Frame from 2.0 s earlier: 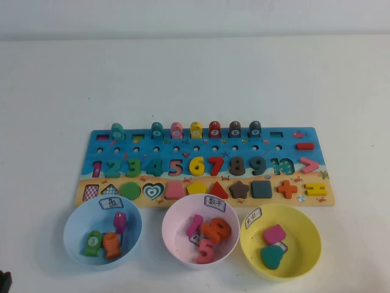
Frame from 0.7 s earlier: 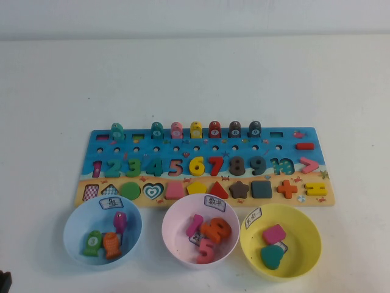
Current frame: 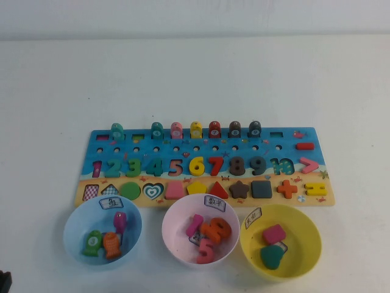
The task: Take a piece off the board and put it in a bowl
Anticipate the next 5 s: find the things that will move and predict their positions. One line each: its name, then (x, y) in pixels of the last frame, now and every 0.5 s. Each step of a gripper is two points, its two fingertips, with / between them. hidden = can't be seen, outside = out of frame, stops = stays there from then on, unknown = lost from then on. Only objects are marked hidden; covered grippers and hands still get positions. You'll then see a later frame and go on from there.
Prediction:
red minus-sign block: (305, 146) (305, 146) (305, 146) (305, 146) (305, 146) (305, 146) (305, 146) (307, 146) (307, 146) (308, 145) (306, 133)
robot's right gripper: outside (366, 163)/(366, 163) (324, 130)/(324, 130) (306, 124)/(306, 124) (294, 138)/(317, 134) (294, 153)/(315, 151) (294, 153)/(315, 152) (300, 152)/(315, 151) (300, 152)/(316, 151) (300, 151)/(316, 150) (302, 143)/(317, 141)

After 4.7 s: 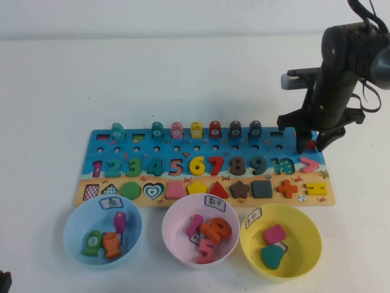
red minus-sign block: (308, 144) (304, 125) (302, 114) hidden hidden hidden (296, 252) stops
robot's right gripper: (301, 150)/(316, 149) (303, 136)/(318, 133) (276, 108)/(291, 105) (216, 177)/(229, 167) (229, 231)/(240, 215) (293, 244)/(305, 229) (278, 245)/(297, 225) (341, 217)/(341, 217) outside outside outside

